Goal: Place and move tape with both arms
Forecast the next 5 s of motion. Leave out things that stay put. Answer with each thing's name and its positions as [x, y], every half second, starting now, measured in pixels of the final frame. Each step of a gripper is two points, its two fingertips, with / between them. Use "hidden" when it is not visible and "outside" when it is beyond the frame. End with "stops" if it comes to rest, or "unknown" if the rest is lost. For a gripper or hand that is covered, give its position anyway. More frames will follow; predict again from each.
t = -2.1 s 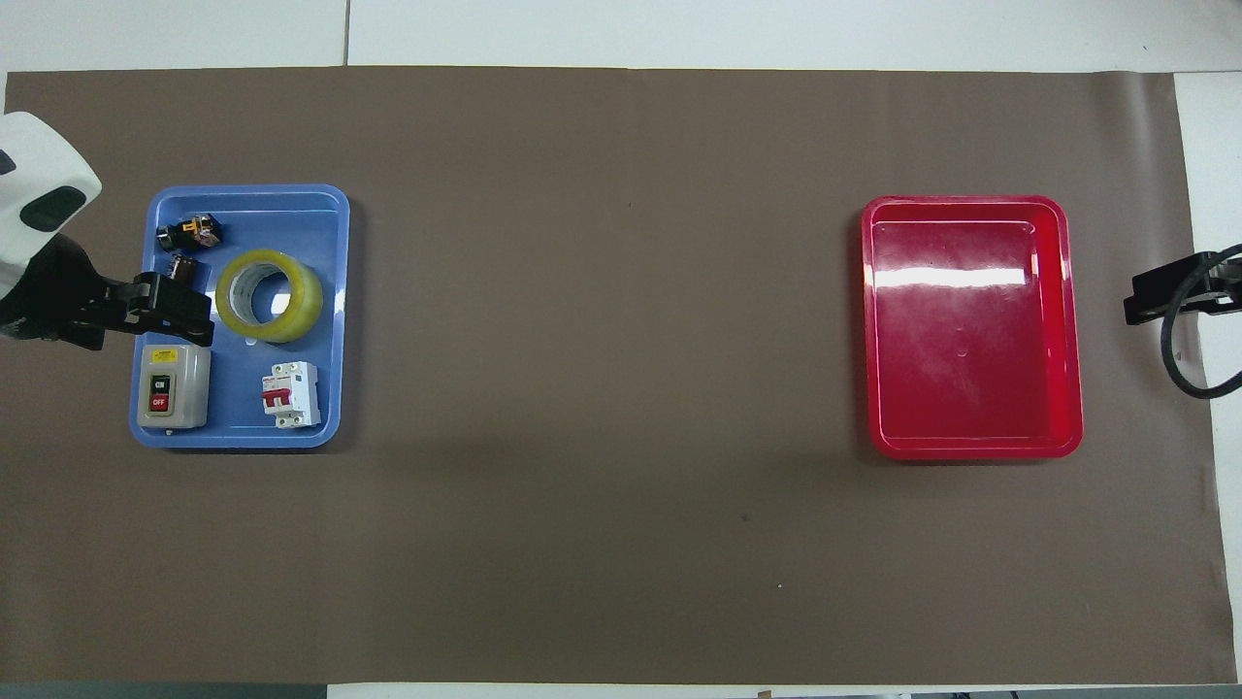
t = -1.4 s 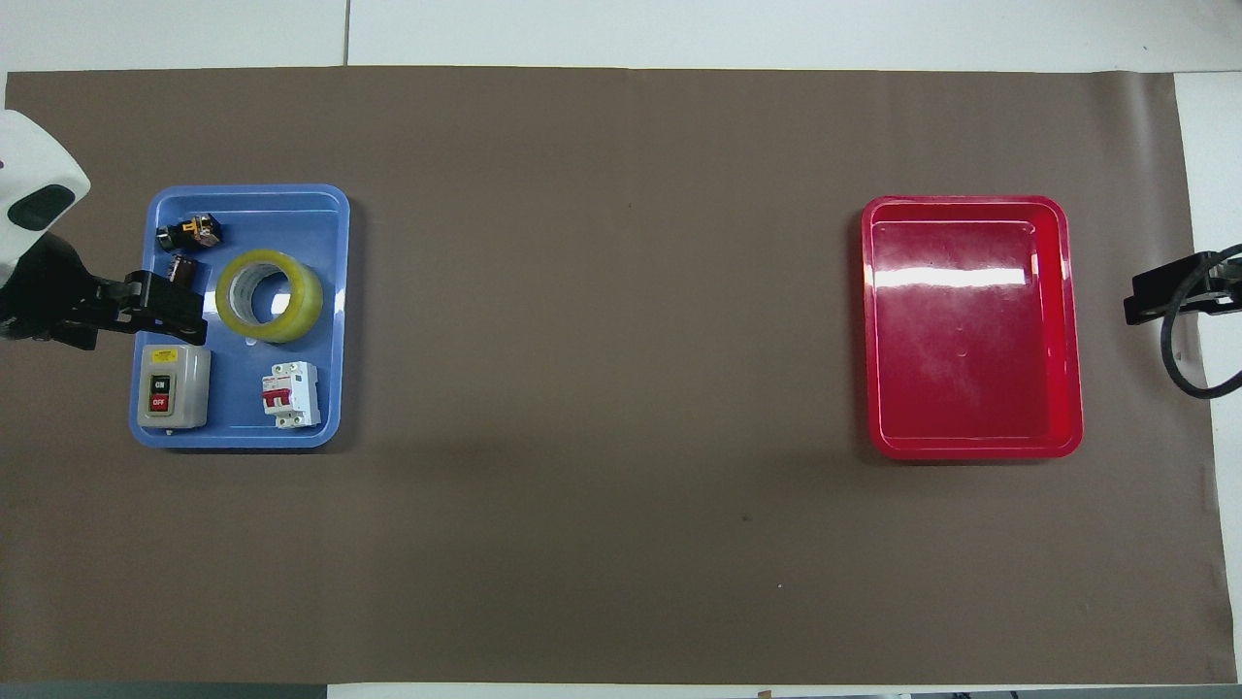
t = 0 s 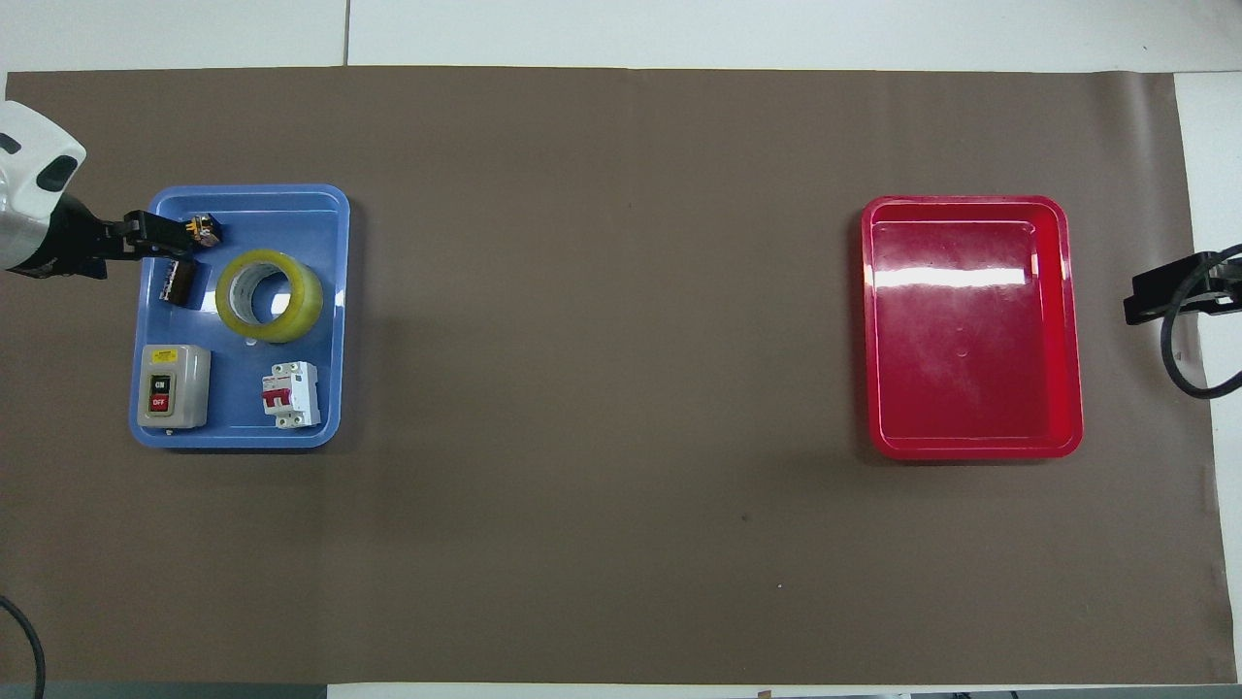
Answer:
yellow tape roll: [268, 295] [268, 295] [268, 295] [276, 289] [364, 238] [534, 275] [574, 298] stops
robot's left gripper: [184, 251]/[103, 266] [227, 278]/[157, 292] [241, 293]/[189, 304] [237, 294]/[221, 297] [331, 244]/[314, 250] [520, 291]/[505, 297] [549, 306]/[534, 312] [472, 247]/[403, 281] [212, 276]/[117, 295] [197, 312]/[101, 322] [213, 321]/[116, 328]
robot's right gripper: outside/[1138, 310] outside/[1138, 310] outside/[1138, 310] outside/[1138, 310] outside/[1138, 310] outside/[1138, 310] outside/[1130, 304] [1178, 290]/[1067, 299] [863, 262]/[775, 275] [672, 289]/[599, 293] [646, 287]/[578, 296]

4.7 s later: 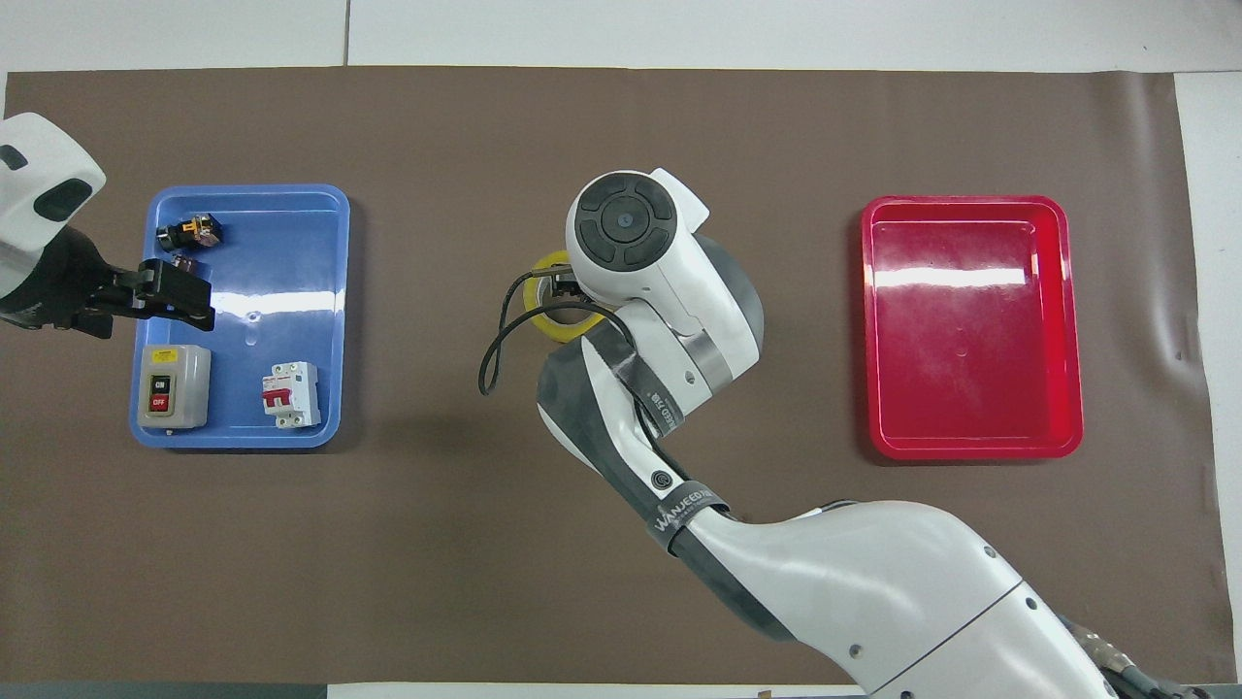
yellow tape roll: [569, 297] [569, 297] [594, 296] [655, 286] [830, 270] [970, 314] [976, 342] stops
robot's right gripper: [658, 283]/[586, 287] [645, 290]/[580, 304] [628, 296]/[602, 304] [697, 278]/[681, 282] [899, 261]/[881, 267] [1013, 298]/[997, 305] [1014, 324]/[999, 331] [1015, 327]/[1000, 333] [1023, 323]/[991, 337] [1136, 282]/[1047, 296] outside/[1174, 298]

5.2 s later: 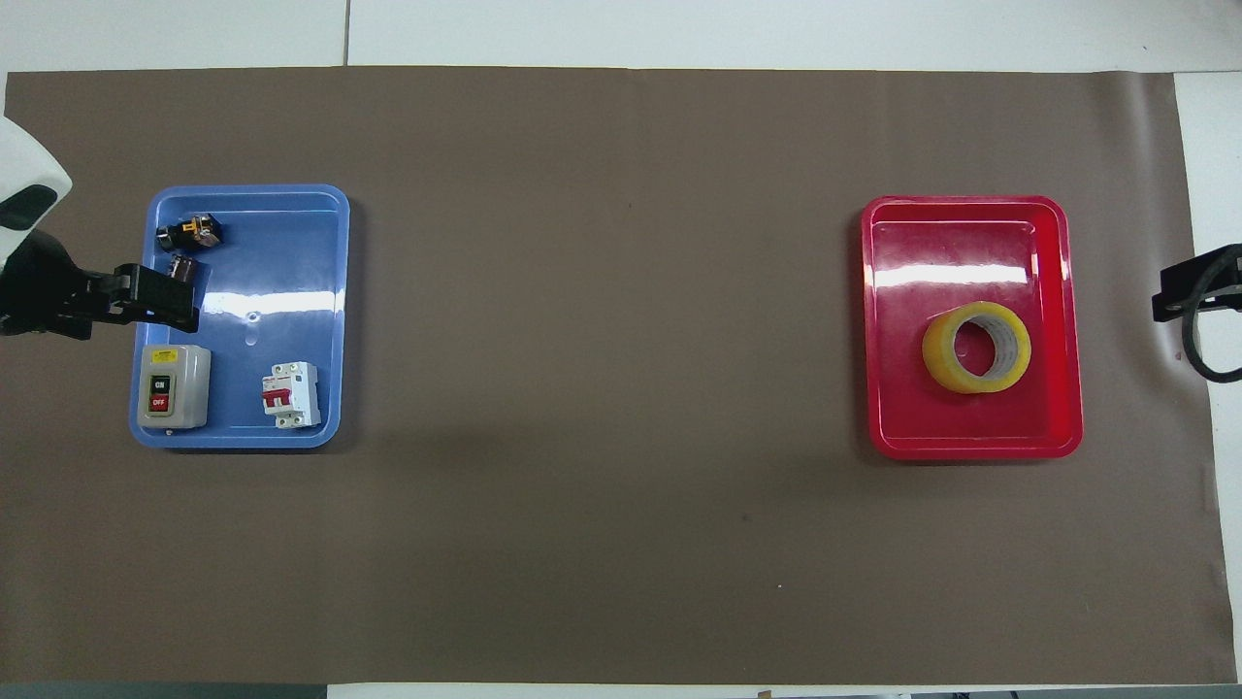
robot's right gripper: outside/[1167, 307] outside/[1150, 308] outside/[1124, 305] [1240, 300]/[1121, 300] [1238, 290]/[1120, 289] stops

